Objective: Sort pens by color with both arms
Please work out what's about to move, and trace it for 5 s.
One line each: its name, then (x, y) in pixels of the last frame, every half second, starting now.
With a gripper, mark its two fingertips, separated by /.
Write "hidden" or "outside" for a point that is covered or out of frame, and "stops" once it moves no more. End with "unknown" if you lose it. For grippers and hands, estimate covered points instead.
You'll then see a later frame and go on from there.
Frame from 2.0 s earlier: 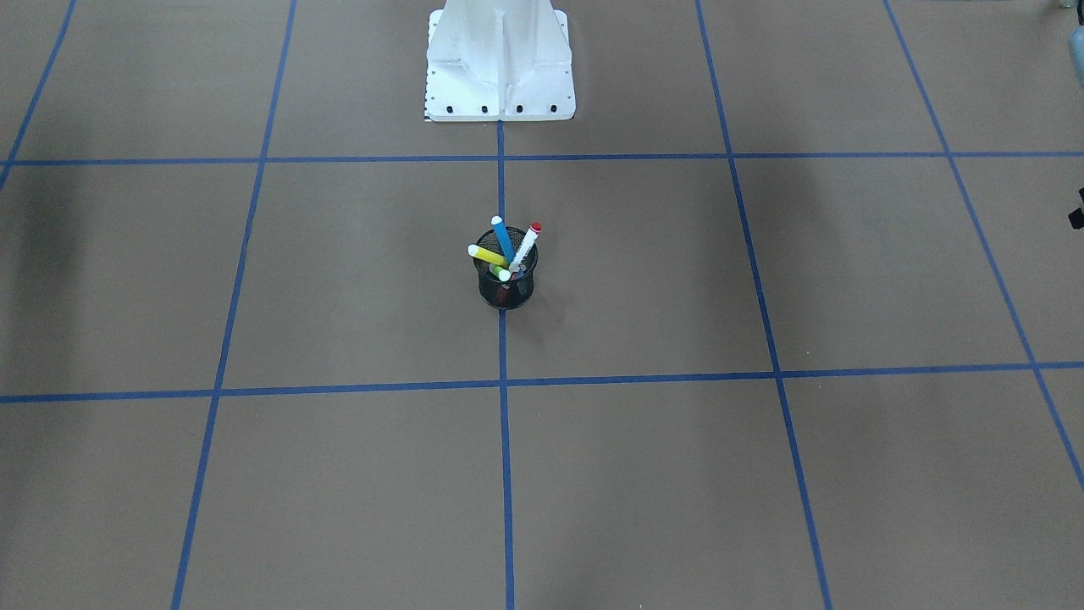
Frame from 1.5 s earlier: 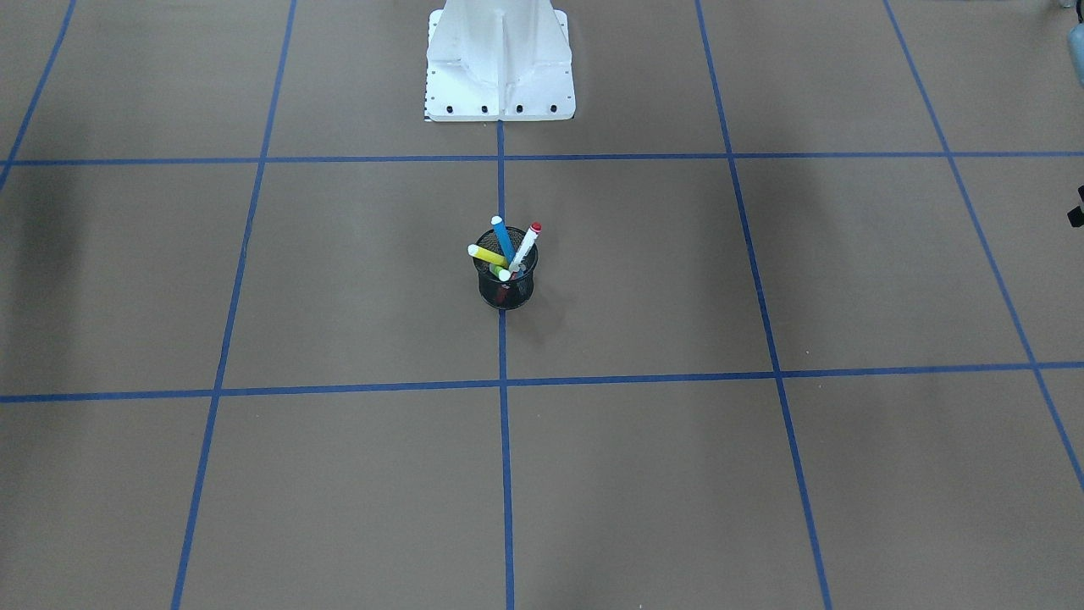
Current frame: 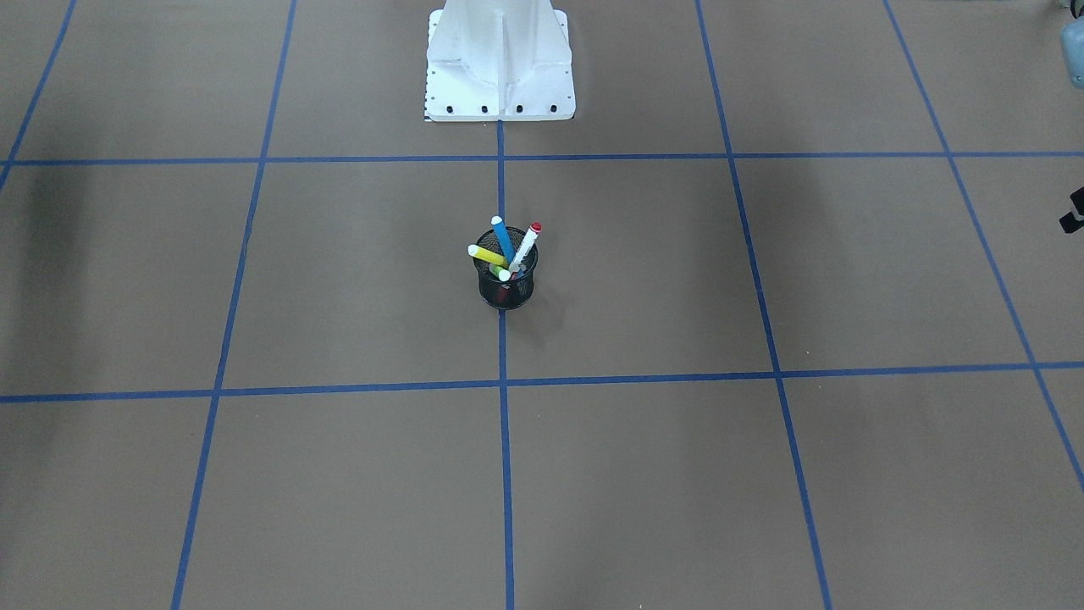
robot's left gripper: outside/(1067, 228) outside/(1056, 230) outside/(1049, 231) outside/(1034, 234) stops
robot's right gripper: outside (37, 248)/outside (243, 237)/(182, 238) (419, 207)/(362, 202) (485, 183)/(433, 182) (509, 191)/(463, 188) (505, 211)/(464, 202) (516, 223)/(479, 212) (515, 229)/(485, 219) (511, 230)/(490, 223) (507, 225)/(499, 222)

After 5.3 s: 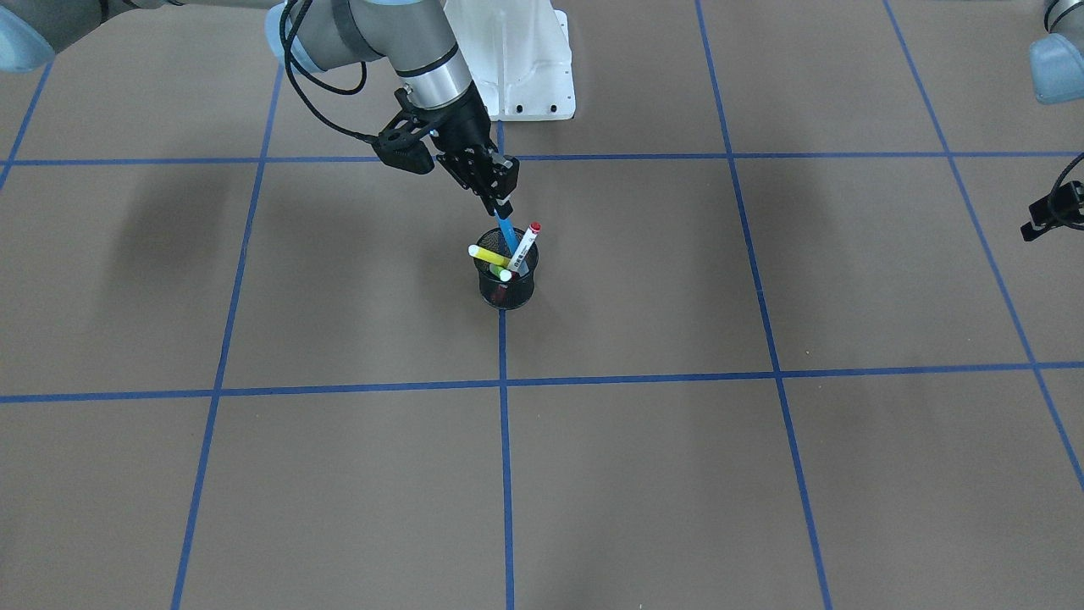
blue pen: (512, 249) (487, 216) (463, 216) (440, 218) (373, 318) (340, 424) (336, 463) (335, 463) (339, 462) stops
robot's left gripper: outside/(1028, 236) outside/(1028, 235) outside/(1027, 235) outside/(1028, 235) outside/(1028, 235) outside/(1027, 237) outside/(1027, 238) outside/(1027, 237) outside/(1028, 239) (1016, 263)/(952, 267) (815, 271)/(754, 282)
robot's right gripper: (504, 209)/(495, 207) (481, 185)/(472, 181) (458, 175)/(449, 170) (408, 199)/(399, 195) (350, 305)/(338, 302) (341, 418)/(328, 417) (337, 436)/(324, 437) (340, 423)/(327, 424) (356, 418)/(318, 420) (362, 408)/(295, 413) (274, 411)/(207, 417)

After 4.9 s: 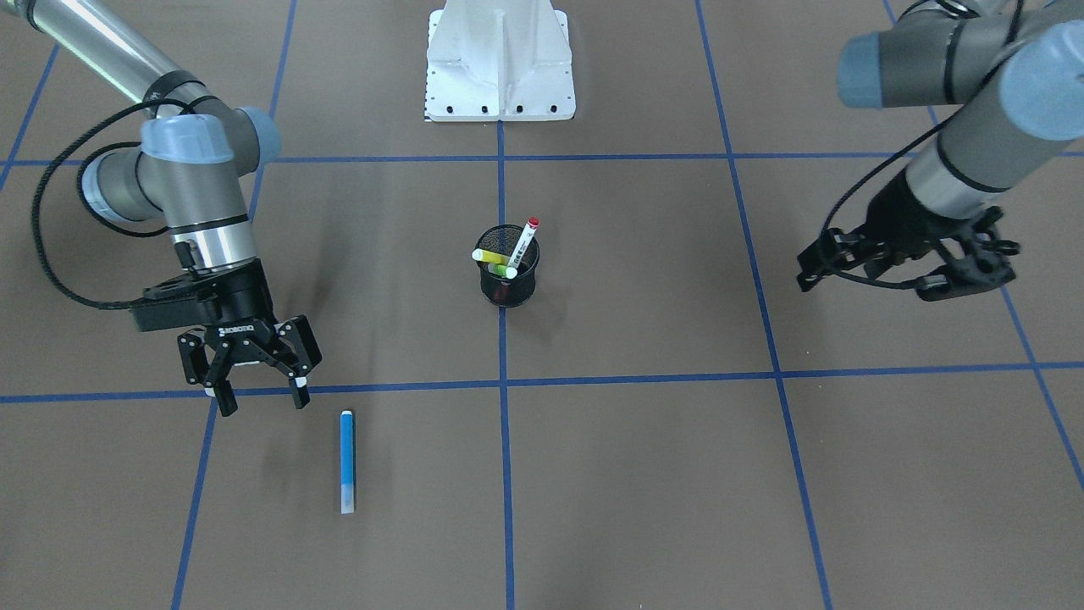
robot's left gripper: (854, 275)/(792, 285) (685, 240)/(626, 249) (603, 226)/(545, 224) (564, 222)/(510, 216) (563, 216)/(510, 210) (556, 216)/(512, 214) (553, 220)/(514, 218) (549, 222)/(512, 220) (544, 224)/(513, 223) stops
robot's right gripper: (296, 409)/(229, 416) (177, 409)/(115, 412) (102, 396)/(45, 393) (97, 394)/(40, 391) (97, 394)/(40, 391) (96, 394)/(39, 390) stops

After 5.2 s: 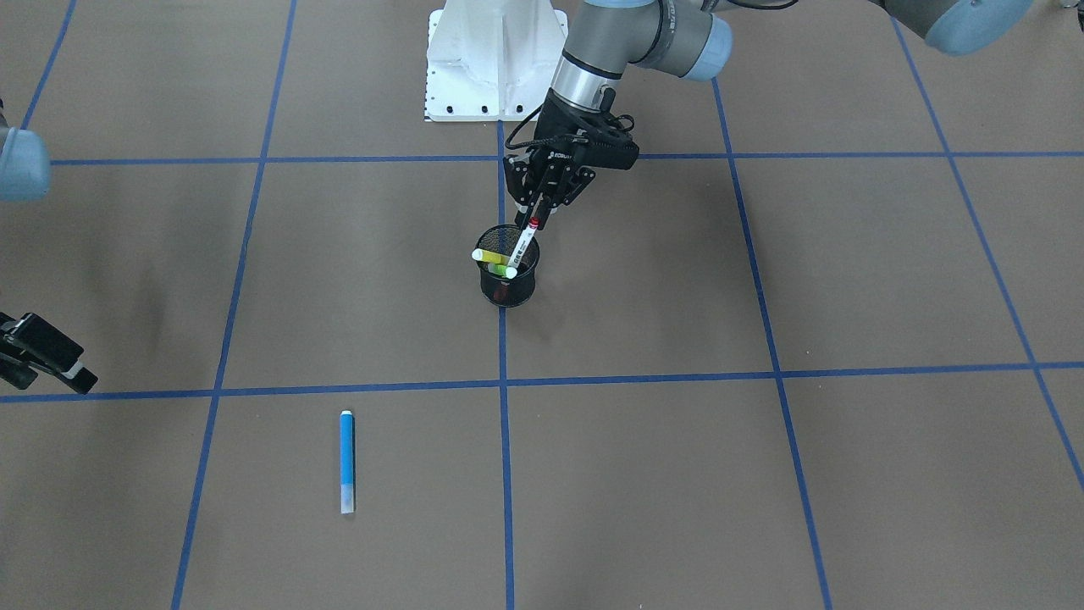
red and white marker: (517, 259) (519, 245) (520, 238) (503, 300) (486, 362) (467, 415) (447, 467) (434, 475) (424, 466) (413, 457) (413, 457)
robot's left gripper: (536, 228)/(520, 228) (528, 219)/(519, 218) (552, 185)/(541, 185) (550, 231)/(539, 231) (484, 345)/(472, 347) (450, 425)/(437, 429) (447, 439)/(435, 443) (439, 425)/(427, 428) (442, 399)/(385, 408) (498, 370)/(431, 377) (682, 354)/(622, 359)
robot's right gripper: (90, 388)/(34, 384) (89, 387)/(33, 383) (89, 385)/(32, 382) (85, 386)/(29, 382) (78, 389)/(22, 385) (77, 391)/(20, 387) (72, 395)/(15, 389) (72, 396)/(15, 390) (78, 397)/(22, 391) (191, 382)/(140, 374) (375, 315)/(326, 307)

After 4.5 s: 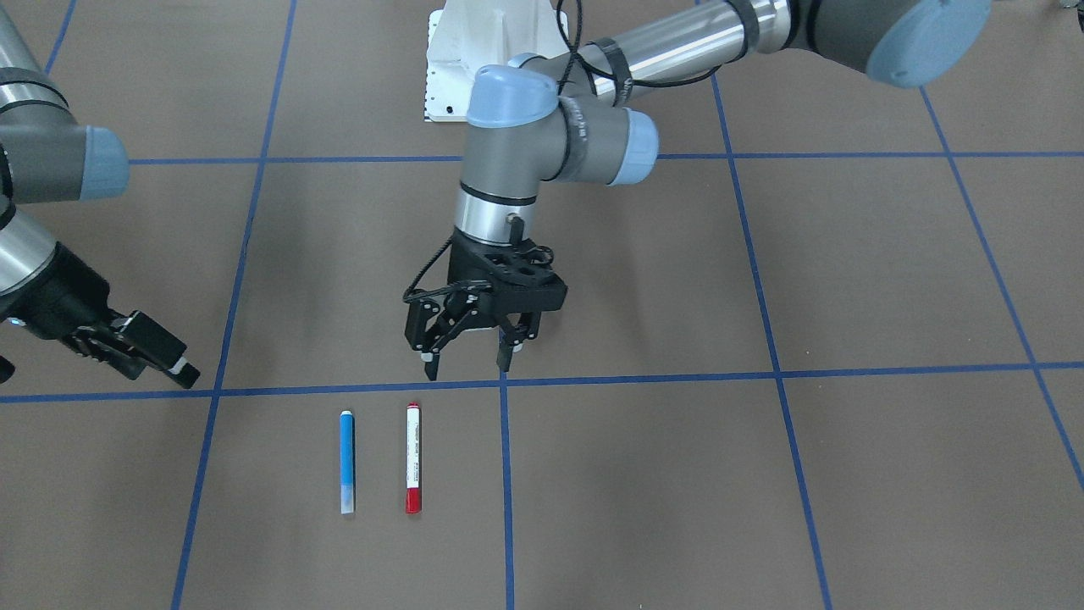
green pen: hidden (495, 273) (495, 273) (495, 273) (495, 273) (495, 273) hidden hidden hidden hidden (523, 256)
robot's left gripper: (496, 370)/(429, 377) (680, 354)/(620, 359) (858, 352)/(799, 352) (960, 330)/(903, 326) (971, 323)/(914, 318) stops
robot's right gripper: (190, 382)/(138, 375) (373, 315)/(325, 308) (520, 276)/(458, 264) (563, 290)/(505, 271) (532, 280)/(484, 268) (526, 285)/(484, 275) (519, 285)/(488, 278) (510, 283)/(495, 279) (514, 272)/(501, 269) (538, 254)/(524, 252) (540, 247)/(524, 244)

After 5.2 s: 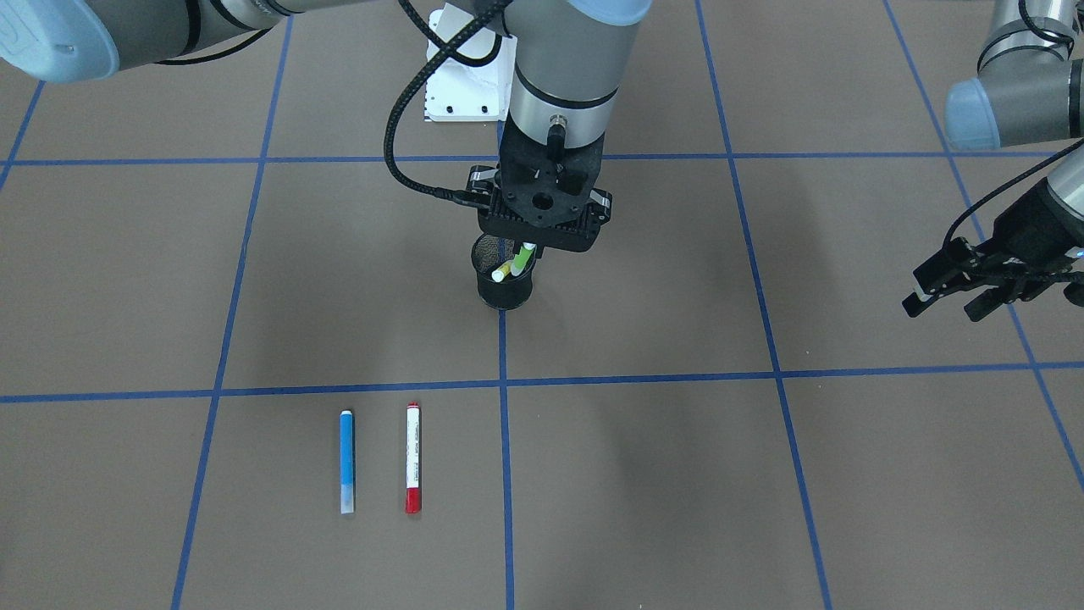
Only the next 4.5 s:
green pen: (523, 256) (527, 354) (528, 444) (506, 463) (487, 478) (483, 475) (488, 466) (493, 457) stops
robot's left gripper: (968, 317)/(909, 312) (971, 316)/(912, 311) (995, 279)/(938, 273) (1008, 241)/(953, 235) (1010, 239)/(954, 234) (1009, 241)/(953, 236) (1008, 241)/(953, 235) (1009, 241)/(953, 235) (1008, 242)/(952, 236) (968, 248)/(913, 247)
robot's right gripper: (538, 252)/(521, 249) (550, 346)/(533, 344) (531, 420)/(513, 420) (511, 430)/(495, 429) (494, 446)/(479, 445) (489, 447)/(475, 446) (492, 441)/(477, 440) (505, 430)/(480, 430) (523, 407)/(470, 412) (450, 381)/(397, 393)

